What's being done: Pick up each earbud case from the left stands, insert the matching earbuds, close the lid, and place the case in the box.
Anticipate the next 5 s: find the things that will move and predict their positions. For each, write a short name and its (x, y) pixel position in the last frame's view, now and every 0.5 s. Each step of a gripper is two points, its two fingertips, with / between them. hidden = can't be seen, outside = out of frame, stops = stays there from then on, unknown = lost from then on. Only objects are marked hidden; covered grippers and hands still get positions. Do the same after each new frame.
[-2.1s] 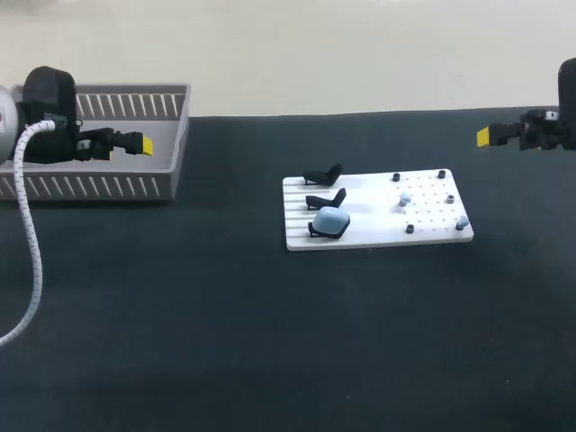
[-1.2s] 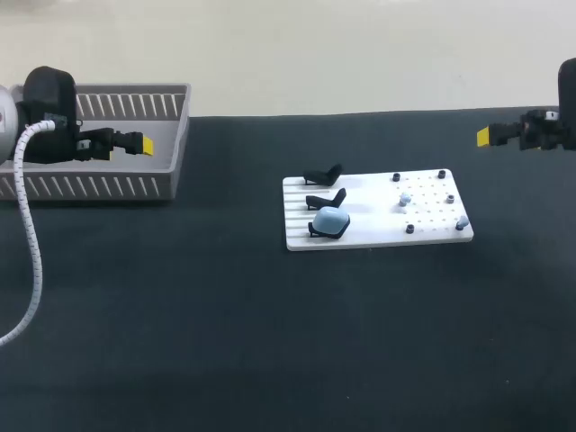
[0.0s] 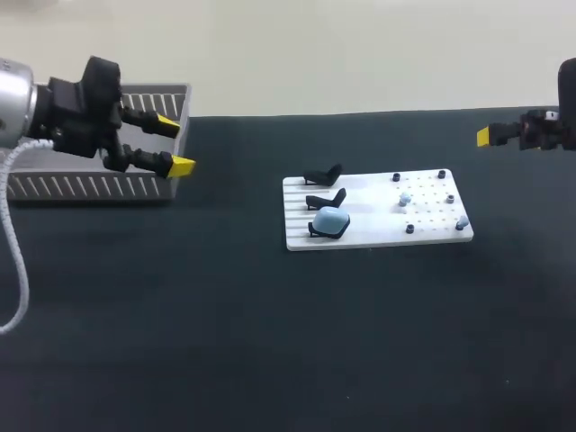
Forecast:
robot's left gripper: (176, 134)/(190, 168) (191, 140)/(192, 177) (238, 162)/(232, 203) (273, 179)/(266, 217) (291, 199)/(285, 233) (296, 205)/(292, 231) (304, 209)/(300, 230) (314, 210)/(309, 229) (319, 212)/(314, 231) (324, 216)/(319, 234) (328, 217)/(324, 235)

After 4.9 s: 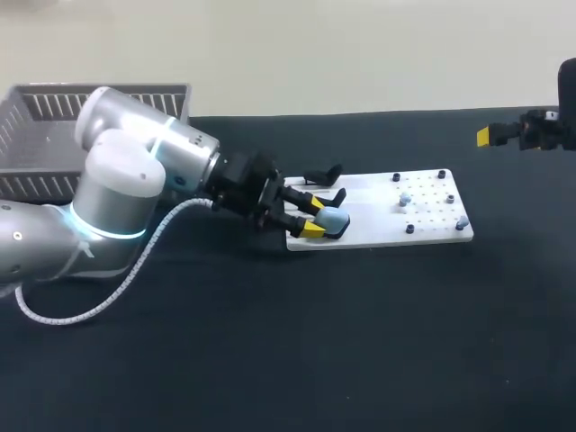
light blue earbud case: (330, 220) (330, 212) (330, 203) (317, 179) (309, 176) (316, 176) stops
robot's left gripper: (327, 217)/(323, 235) (330, 218)/(326, 235) (331, 218)/(328, 230) (320, 181)/(316, 195) (309, 179)/(307, 193) (318, 175)/(314, 190) stops
robot's right gripper: (480, 141)/(520, 145) (480, 141)/(520, 145) (480, 141)/(520, 145) (480, 141)/(520, 145) (480, 141)/(520, 145) (480, 141)/(520, 145) (476, 145)/(515, 146) (451, 187)/(488, 173) (385, 207)/(424, 186) (341, 201)/(385, 183) (314, 194)/(361, 178)

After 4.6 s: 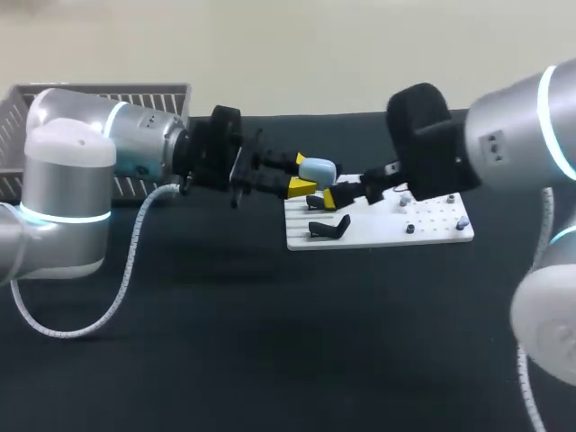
robot's right gripper: (330, 200)/(374, 182) (311, 191)/(359, 176) (311, 184)/(361, 169) (317, 180)/(368, 167) (321, 180)/(372, 168) (335, 164)/(385, 145) (411, 183)/(466, 162) (437, 215)/(490, 194) (439, 227)/(489, 207) (449, 224)/(470, 215) (455, 227)/(474, 218)

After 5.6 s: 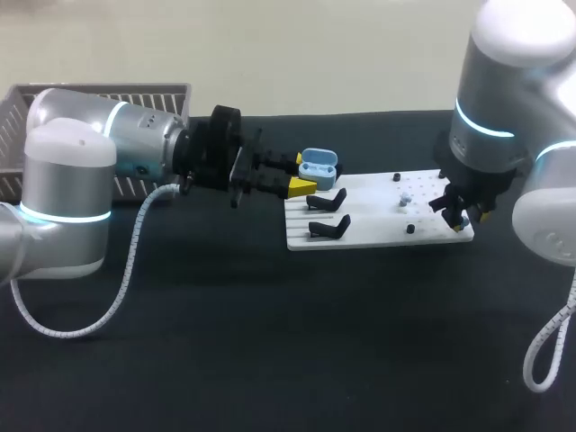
light blue earbud: (463, 222) (463, 222) (460, 216) (451, 200) (432, 190) (400, 193) (376, 181) (365, 172) (345, 163) (327, 159) (321, 158)
robot's right gripper: (457, 227)/(476, 219) (459, 228)/(473, 221) (457, 221)/(466, 216) (439, 200)/(450, 198) (432, 194)/(444, 193) (397, 200)/(410, 200) (375, 182)/(387, 183) (367, 178)/(379, 180) (340, 163)/(352, 168) (322, 158)/(333, 163) (319, 157)/(329, 162)

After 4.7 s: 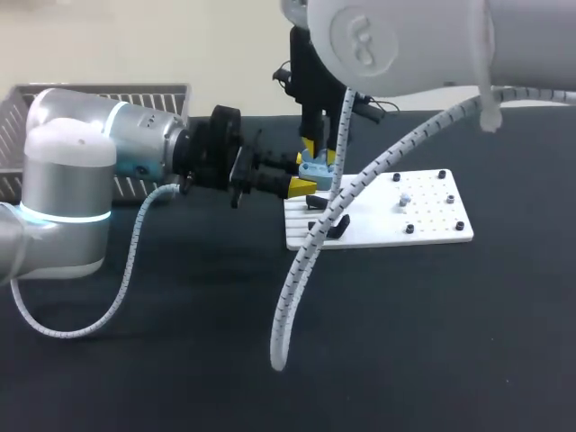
robot's right gripper: (321, 158)/(331, 163) (319, 158)/(329, 163) (321, 161)/(331, 165) (321, 163)/(333, 169) (310, 154)/(366, 173) (382, 156)/(428, 172) (406, 157)/(446, 173) (398, 183)/(434, 195) (398, 195)/(426, 202) (396, 198)/(421, 205) (399, 199)/(420, 206)

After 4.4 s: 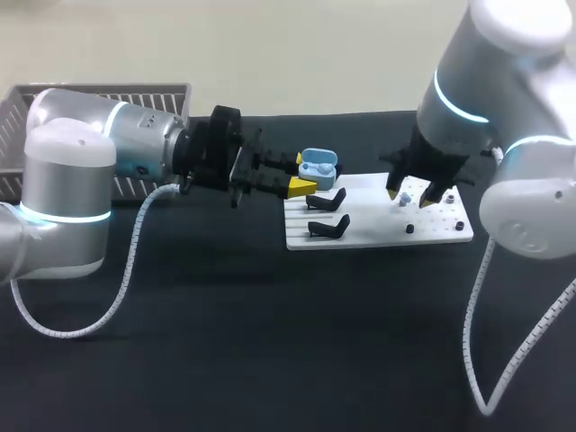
light blue earbud: (405, 198) (405, 198) (405, 198) (405, 198) (405, 198) (409, 192) (410, 182) (408, 175) hidden (313, 161) (312, 159)
robot's right gripper: (396, 197)/(421, 204) (400, 198)/(422, 205) (399, 201)/(418, 206) (402, 200)/(416, 204) (403, 200)/(413, 203) (405, 193)/(415, 196) (410, 182)/(421, 185) (388, 176)/(400, 175) (342, 180)/(354, 176) (311, 165)/(322, 160) (302, 162)/(313, 157)

